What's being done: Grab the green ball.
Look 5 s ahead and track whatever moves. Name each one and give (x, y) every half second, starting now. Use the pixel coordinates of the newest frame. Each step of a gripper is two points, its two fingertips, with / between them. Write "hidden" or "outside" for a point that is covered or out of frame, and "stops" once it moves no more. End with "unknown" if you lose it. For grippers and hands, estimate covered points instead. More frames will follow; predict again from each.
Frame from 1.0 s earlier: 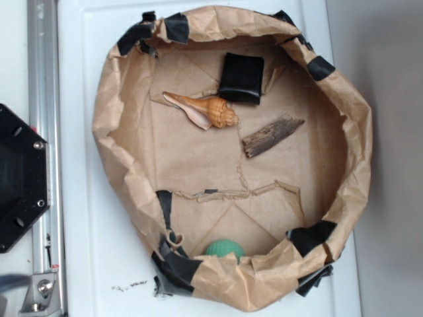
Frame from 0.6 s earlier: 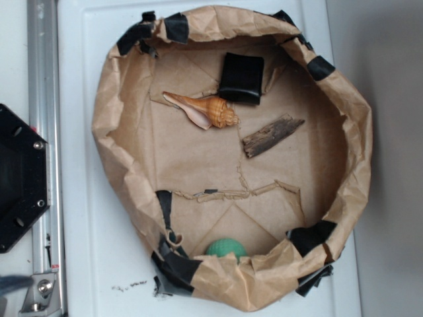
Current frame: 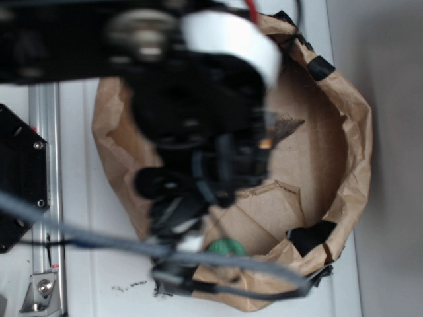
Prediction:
green ball: (227, 259) (227, 259) (227, 259) (227, 259) (230, 260) (240, 240) (245, 220) (247, 229) (254, 240) (258, 249) (259, 212)
robot's right gripper: (207, 166)/(179, 253) (289, 163)/(256, 227) (266, 218)/(213, 264) (264, 254)/(209, 295) (255, 258)/(211, 294) (260, 229)/(240, 251) (277, 172)/(264, 193) (269, 159)/(234, 213) (257, 207)/(218, 258) (277, 237)/(237, 281) (283, 237)/(259, 270)

